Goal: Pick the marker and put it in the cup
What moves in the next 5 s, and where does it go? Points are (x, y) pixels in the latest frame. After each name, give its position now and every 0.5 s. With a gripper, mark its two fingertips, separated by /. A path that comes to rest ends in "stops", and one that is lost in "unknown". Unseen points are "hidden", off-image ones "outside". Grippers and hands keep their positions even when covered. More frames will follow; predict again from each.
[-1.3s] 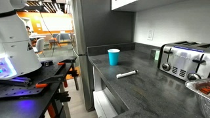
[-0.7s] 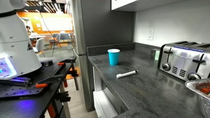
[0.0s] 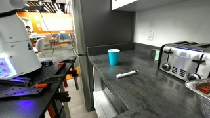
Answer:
white marker: (127, 74) (127, 74) (127, 74) (127, 74) (127, 74) (127, 74) (127, 74) (127, 74) (122, 70) (115, 64) (111, 54)
gripper: outside (106, 11)/(102, 13) (113, 40)/(109, 38) (113, 49)/(109, 46) (119, 54)/(114, 50) (121, 67)/(116, 61) (121, 73)/(115, 67) (123, 75)/(120, 72) (124, 77)/(123, 76) (113, 70)/(112, 69) (107, 55)/(106, 53)

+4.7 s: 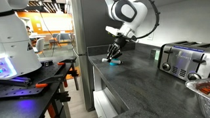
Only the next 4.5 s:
white marker: (112, 61) (109, 49) (105, 41) (104, 39) (108, 43) (110, 45) (112, 48) (112, 53) (110, 60) (107, 66)
blue cup: (114, 57) (114, 57) (114, 57) (114, 57) (114, 57) (114, 57) (114, 57) (114, 57) (110, 60) (107, 62)
gripper: (109, 62)/(108, 61) (105, 49)/(105, 47) (100, 39)/(100, 37) (100, 39)/(101, 37) (105, 42)/(106, 40) (107, 44)/(108, 43) (109, 45)/(111, 44) (110, 47)/(112, 45) (112, 49)/(117, 45) (117, 46)/(122, 41)

